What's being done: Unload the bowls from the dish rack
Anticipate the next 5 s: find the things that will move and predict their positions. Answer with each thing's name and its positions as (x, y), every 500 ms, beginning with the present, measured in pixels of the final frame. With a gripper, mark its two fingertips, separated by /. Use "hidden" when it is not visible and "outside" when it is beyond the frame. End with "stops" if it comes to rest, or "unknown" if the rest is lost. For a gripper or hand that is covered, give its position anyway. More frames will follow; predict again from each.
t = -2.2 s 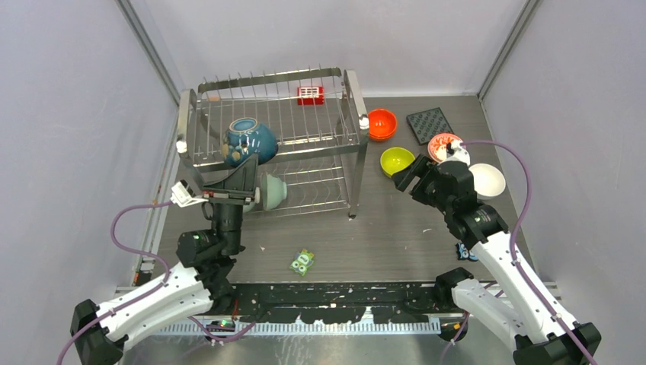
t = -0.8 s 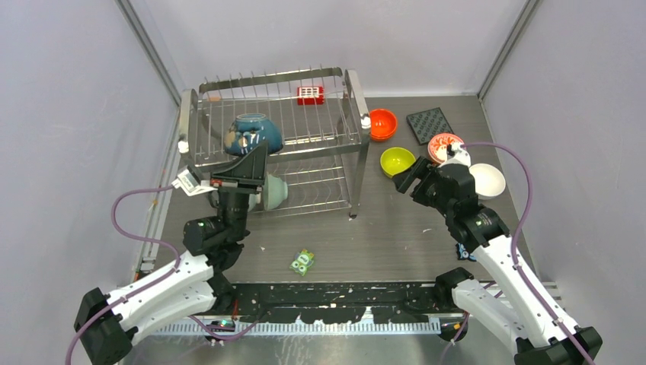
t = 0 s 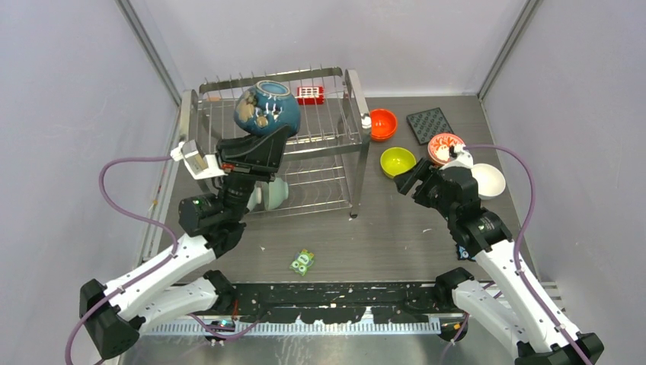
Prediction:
dark blue bowl with tan interior: (268, 110) (294, 110) (355, 186) (356, 230) (338, 258) (330, 272) (328, 277) stops
robot's left gripper: (284, 121)/(286, 123) (304, 127)/(306, 132) (371, 221)/(372, 225) (355, 263)/(355, 267) (335, 283)/(334, 286) (323, 294)/(322, 297) (325, 301)/(324, 304) stops
robot's right gripper: (396, 178)/(417, 186) (404, 171)/(425, 180) (415, 178)/(437, 188) (421, 185)/(445, 195) (391, 211)/(409, 214) (381, 246)/(402, 244) (347, 261)/(374, 250) (335, 262)/(355, 253) (334, 268)/(350, 261) (339, 273)/(348, 268) (342, 269)/(346, 267)

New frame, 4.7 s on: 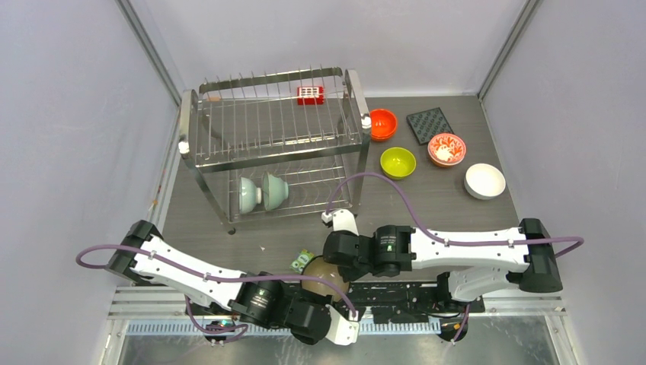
dark blue bowl with tan interior: (326, 279) (329, 278) (340, 266) (346, 260) (347, 259) (345, 258) (338, 265) (342, 264) (363, 245) (393, 217) (419, 191)
robot's left gripper: (322, 302)/(322, 305) (325, 287)/(323, 309) (310, 253)/(326, 290) (308, 250)/(335, 261) (318, 256)/(334, 260) (324, 254)/(325, 254) (317, 258)/(318, 258) (313, 258)/(319, 258) (289, 253)/(321, 254) (267, 249)/(299, 250) (258, 242)/(290, 244)
robot's right gripper: (341, 271)/(347, 268) (346, 268)/(350, 266) (356, 257)/(360, 255) (366, 252)/(370, 251) (364, 252)/(368, 251) (363, 252)/(367, 251) (355, 252)/(368, 250) (358, 256)/(359, 256) (395, 240)/(396, 240) (435, 218)/(436, 219) (438, 203)/(439, 204)

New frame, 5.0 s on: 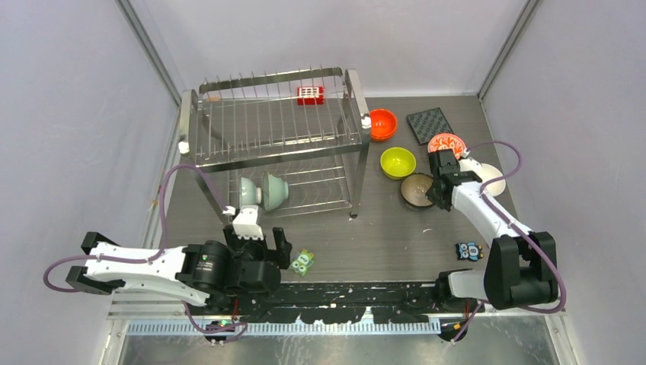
robot's left gripper: (258, 242)/(290, 244) (254, 238)/(286, 240) (254, 233)/(287, 239) (277, 221)/(309, 234) (266, 210)/(296, 214) (265, 200)/(291, 204) (266, 192)/(289, 197) (260, 194)/(284, 198) (266, 193)/(286, 197) (265, 191)/(283, 194) (270, 191)/(281, 193)
robot's right gripper: (438, 202)/(439, 203) (431, 198)/(438, 203) (426, 191)/(442, 203) (413, 191)/(427, 201) (403, 205)/(416, 214) (397, 211)/(410, 217) (397, 212)/(409, 217) (395, 215)/(407, 219) (392, 216)/(404, 220) stops

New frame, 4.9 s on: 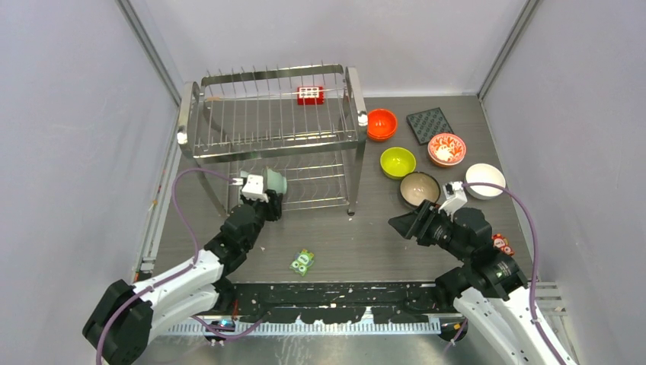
pale green bowl: (274, 186) (276, 185) (276, 185) (279, 188) (283, 192) (290, 190) (294, 194) (296, 211) (306, 235) (315, 258) (328, 266)
robot's left gripper: (269, 191)/(281, 193) (274, 190)/(278, 190) (276, 190)/(279, 190) (283, 192)/(286, 193) (287, 193)/(289, 193) (290, 188)/(292, 188) (292, 190)/(293, 190) (292, 211)/(293, 212) (300, 230)/(301, 231) (317, 265)/(318, 267) (340, 287)/(340, 289)
robot's right gripper: (390, 220)/(402, 223) (389, 221)/(401, 224) (389, 217)/(401, 221) (389, 215)/(400, 219) (389, 215)/(400, 219) (388, 216)/(399, 220) (389, 216)/(400, 220) (391, 217)/(403, 220) (386, 220)/(399, 223) (384, 223)/(397, 228) (386, 231)/(399, 237)

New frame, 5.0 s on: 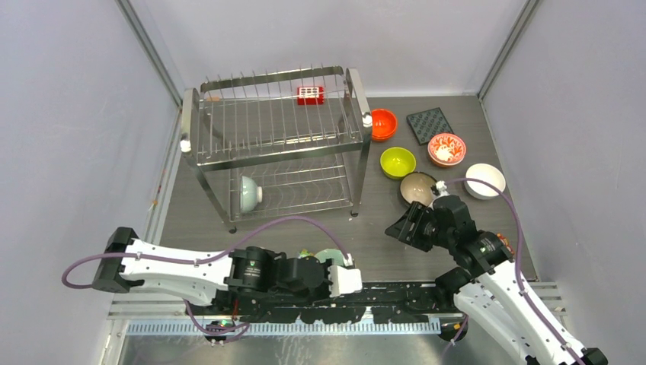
pale green bowl: (329, 266) (335, 266) (341, 264) (346, 265) (353, 263) (354, 266) (354, 267) (353, 270) (353, 271) (354, 267) (376, 242)
robot's left gripper: (340, 287)/(341, 290) (344, 288)/(344, 291) (343, 287)/(342, 290) (348, 286)/(347, 289) (357, 285)/(357, 287) (357, 287)/(357, 290) (357, 288)/(356, 290) (357, 291)/(356, 294) (354, 292)/(354, 294) (356, 273)/(356, 299) (324, 240)/(349, 269)
robot's right gripper: (386, 232)/(399, 238) (390, 238)/(406, 246) (388, 240)/(404, 247) (381, 237)/(398, 242) (383, 230)/(405, 243) (381, 236)/(404, 244) (370, 256)/(387, 256) (365, 262)/(377, 260) (369, 263)/(371, 262) (373, 259)/(374, 259) (397, 236)/(398, 236)

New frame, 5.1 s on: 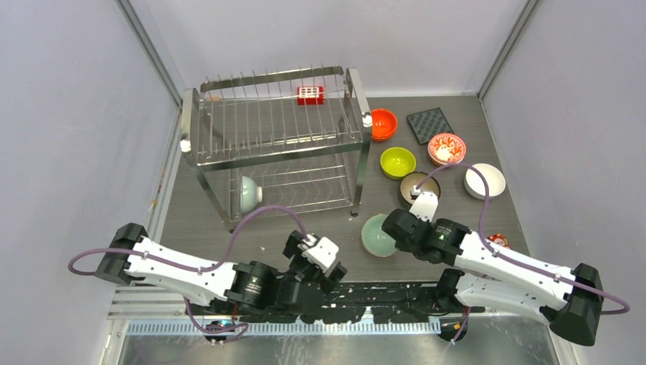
robot's left gripper: (311, 238)/(340, 261) (272, 226)/(305, 231) (260, 224)/(293, 226) (253, 215)/(287, 217) (240, 204)/(274, 205) (245, 200)/(276, 198) (240, 194)/(269, 193) (241, 193)/(268, 197) (236, 193)/(259, 195) (241, 191)/(259, 191) (245, 190)/(254, 190)
robot's right gripper: (402, 237)/(403, 237) (401, 241)/(402, 241) (398, 245)/(401, 246) (391, 237)/(410, 244) (400, 224)/(419, 232) (397, 222)/(415, 228) (395, 224)/(411, 229) (391, 225)/(407, 228) stops

